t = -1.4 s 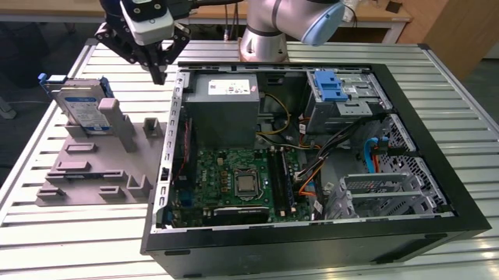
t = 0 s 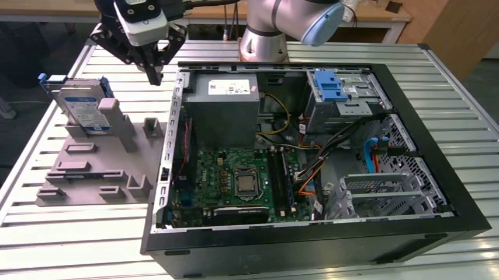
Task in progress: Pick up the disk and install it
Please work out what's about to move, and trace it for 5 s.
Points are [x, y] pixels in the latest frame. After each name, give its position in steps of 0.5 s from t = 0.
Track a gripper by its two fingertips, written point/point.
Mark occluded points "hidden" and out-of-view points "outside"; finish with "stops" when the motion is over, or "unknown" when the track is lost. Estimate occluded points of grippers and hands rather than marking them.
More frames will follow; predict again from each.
black robot gripper: [154, 84]/[157, 84] [152, 84]/[156, 84] [150, 85]/[154, 85] [147, 85]/[151, 85] [143, 84]/[147, 84] [139, 84]/[143, 84] [135, 83]/[139, 83] [132, 83]/[136, 83] [128, 82]/[132, 82] stops

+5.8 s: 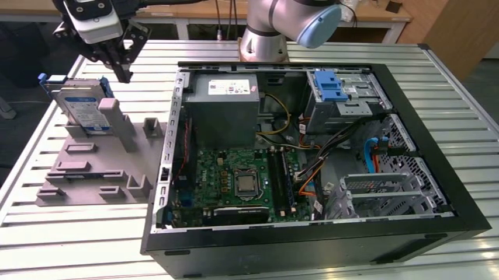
black robot gripper: [122, 82]/[126, 82] [118, 82]/[122, 82] [113, 82]/[117, 82] [105, 82]/[109, 82] [97, 82]/[101, 82] [90, 82]/[94, 82] [82, 82]/[86, 82] [75, 80]/[79, 80] [65, 77]/[69, 77] [56, 75]/[60, 75] [49, 73]/[53, 73]

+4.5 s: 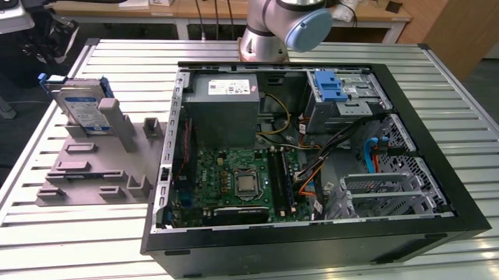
black robot gripper: [56, 75]/[60, 75] [49, 73]/[53, 73] stops

